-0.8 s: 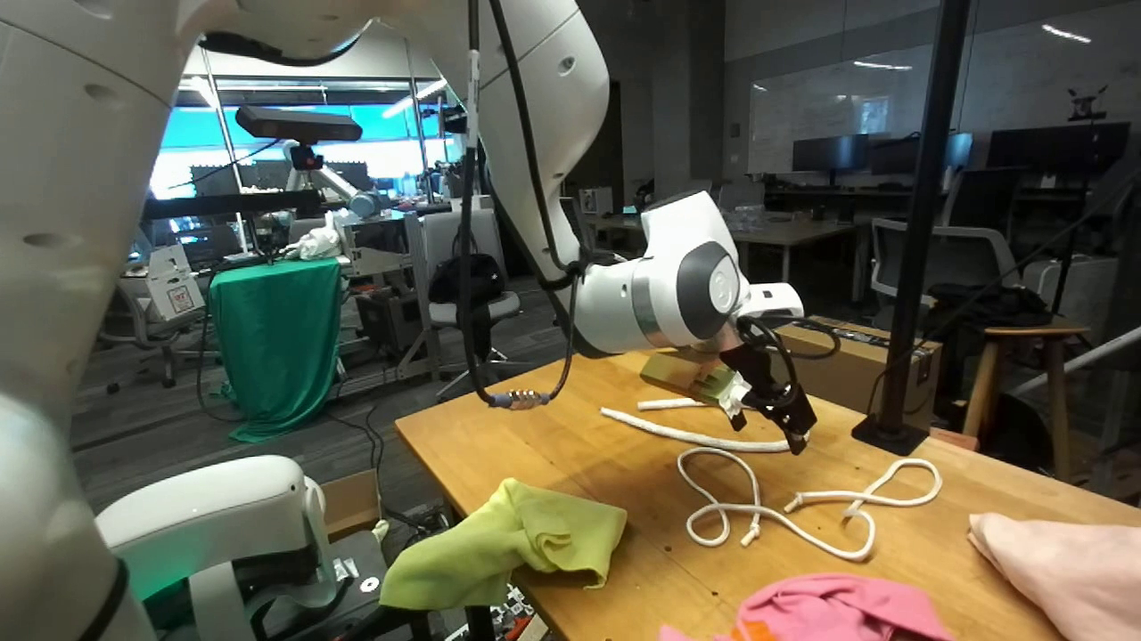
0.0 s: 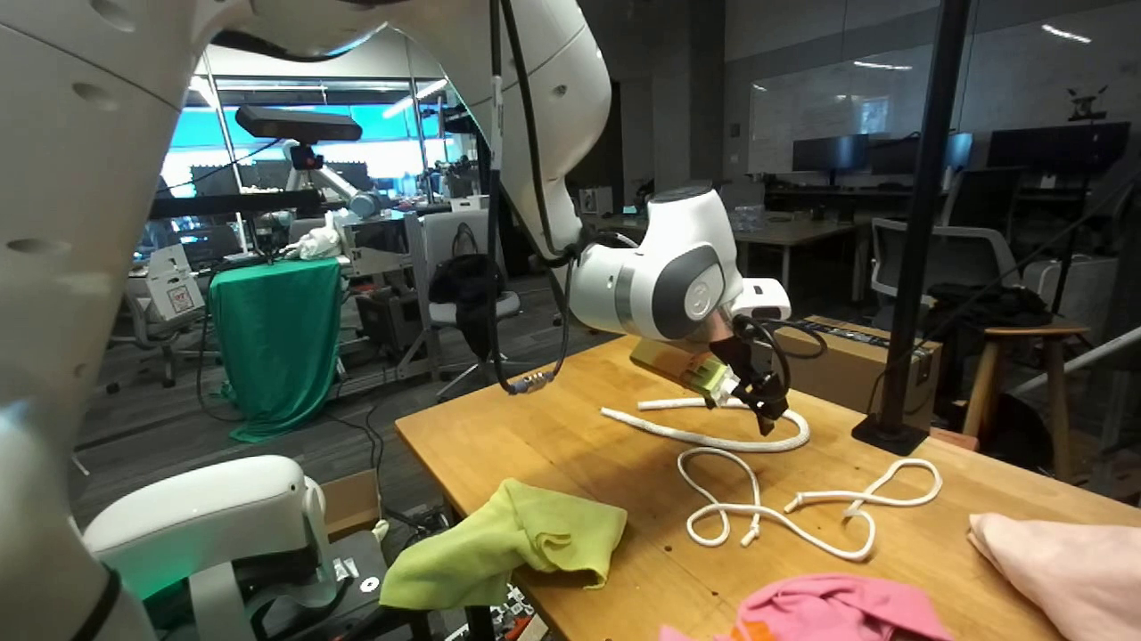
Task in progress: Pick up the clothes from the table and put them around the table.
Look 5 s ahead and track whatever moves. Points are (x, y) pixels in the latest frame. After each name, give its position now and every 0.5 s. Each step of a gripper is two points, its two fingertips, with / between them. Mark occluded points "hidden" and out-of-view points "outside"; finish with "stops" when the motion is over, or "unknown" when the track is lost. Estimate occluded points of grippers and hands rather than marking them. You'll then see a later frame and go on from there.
thick white rope: (713, 426) (713, 426) (713, 426) (713, 426) (712, 425) (707, 423) (694, 419) (679, 415) (663, 411) (647, 407) (651, 409)
gripper: (765, 429)/(715, 407) (766, 421)/(716, 400) (771, 435)/(721, 412) (779, 447)/(728, 424) (779, 456)/(742, 438) (767, 447)/(760, 444) (763, 445)/(757, 442) (732, 432)/(726, 429) (718, 428)/(713, 424) (709, 426)/(697, 418) (715, 432)/(678, 412)

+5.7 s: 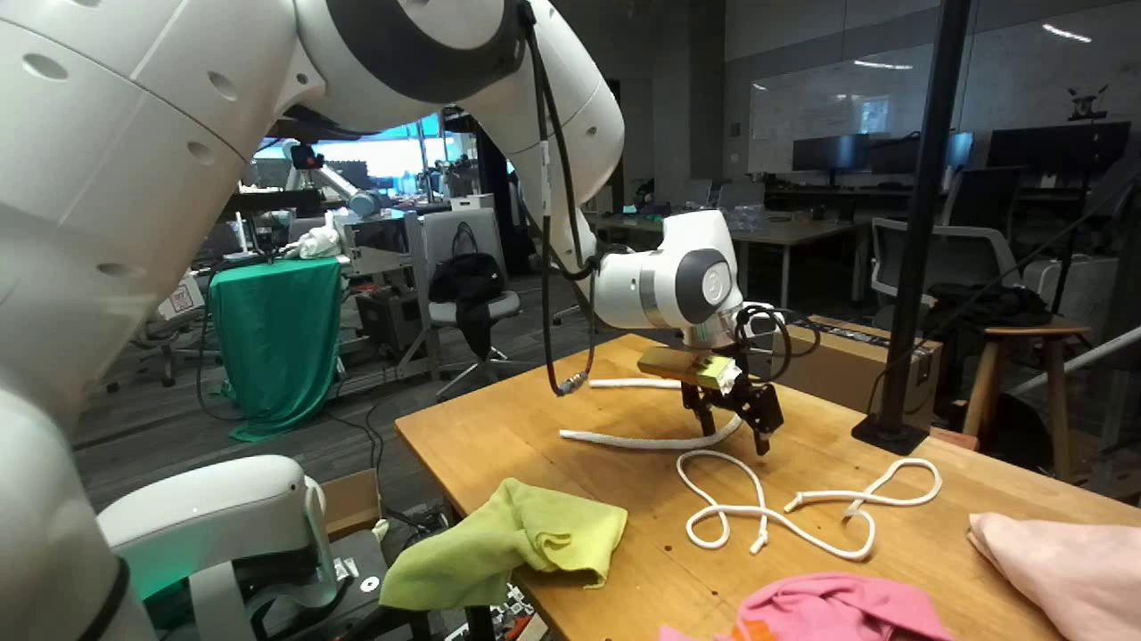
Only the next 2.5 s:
gripper: (762, 451)/(711, 435) (741, 435)/(691, 423) (742, 431)/(687, 425) (761, 419)/(693, 420) (781, 442)/(697, 436) (847, 475)/(744, 454)

